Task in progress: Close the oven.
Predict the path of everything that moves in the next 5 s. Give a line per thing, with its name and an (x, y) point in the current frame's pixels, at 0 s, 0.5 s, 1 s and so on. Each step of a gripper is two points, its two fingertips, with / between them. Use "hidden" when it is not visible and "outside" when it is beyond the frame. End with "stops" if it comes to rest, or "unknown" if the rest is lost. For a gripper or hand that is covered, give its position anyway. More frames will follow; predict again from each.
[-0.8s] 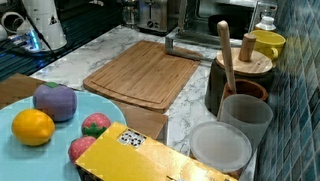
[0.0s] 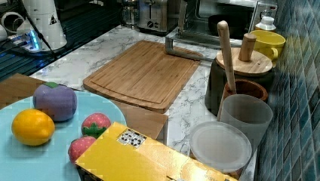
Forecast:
glass toaster oven door: (208, 44) (208, 44) (208, 44) (208, 44) (208, 44) (208, 44) (208, 44) (208, 43) (209, 37) (211, 31) (213, 26)
robot gripper: outside outside (198, 37)/(193, 29) (197, 41)/(194, 34) (197, 49)/(196, 42) (196, 57)/(198, 50) (195, 60)/(197, 54) (195, 58)/(197, 53) (195, 51)/(198, 47) outside outside

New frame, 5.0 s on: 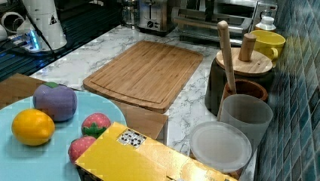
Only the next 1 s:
glass toaster oven door: (213, 26) (214, 22) (216, 19)

